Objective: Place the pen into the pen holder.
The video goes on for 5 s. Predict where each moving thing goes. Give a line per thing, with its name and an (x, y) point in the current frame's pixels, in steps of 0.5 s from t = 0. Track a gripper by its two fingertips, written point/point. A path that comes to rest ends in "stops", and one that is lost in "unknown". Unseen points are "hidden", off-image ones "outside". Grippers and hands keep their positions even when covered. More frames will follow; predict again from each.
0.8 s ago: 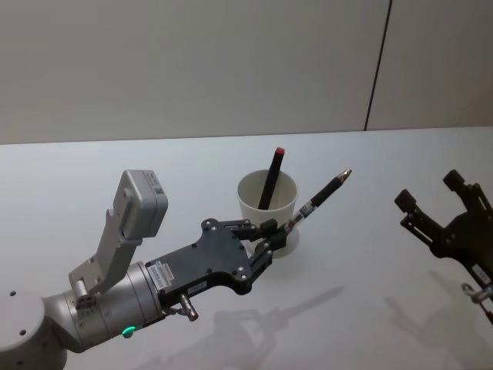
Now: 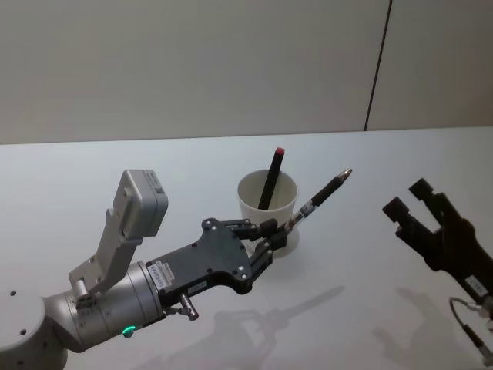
black pen with silver tip: (303, 213) (303, 213) (303, 213) (303, 213) (303, 213) (302, 212) (302, 212) (301, 211) (304, 207) (326, 193) (348, 172)
robot's left gripper: (274, 229)/(281, 238) (274, 229)/(281, 238) (274, 229)/(281, 238) (274, 229)/(281, 238) (274, 229)/(281, 238) (274, 229)/(281, 238) (274, 229)/(281, 238) (273, 226)/(284, 241) (266, 215)/(295, 252) (262, 211)/(298, 257) (262, 211)/(298, 257)
robot's right gripper: (390, 205)/(415, 185) (366, 207)/(381, 193) (333, 209)/(345, 198) (318, 202)/(329, 193) (313, 193)/(321, 186) (313, 187)/(317, 183) (315, 184)/(317, 182) (314, 182)/(315, 180) (315, 178)/(317, 176) (334, 166)/(337, 163) (358, 146)/(361, 143)

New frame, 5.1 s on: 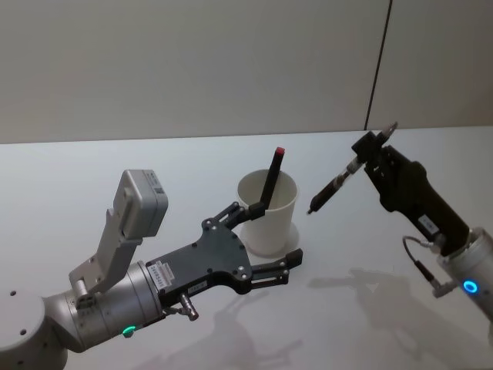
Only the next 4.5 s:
black pen with silver tip: (352, 168) (342, 156) (332, 144) (319, 142) (307, 143) (294, 165) (281, 200) stops
robot's right gripper: (360, 142)/(363, 139) (356, 122)/(360, 118) (334, 121)/(338, 117) (320, 120)/(324, 117) (309, 120)/(314, 117) (291, 126)/(295, 123) (270, 134)/(286, 123) (268, 138)/(298, 117) (285, 139)/(318, 115) (296, 142)/(330, 116)

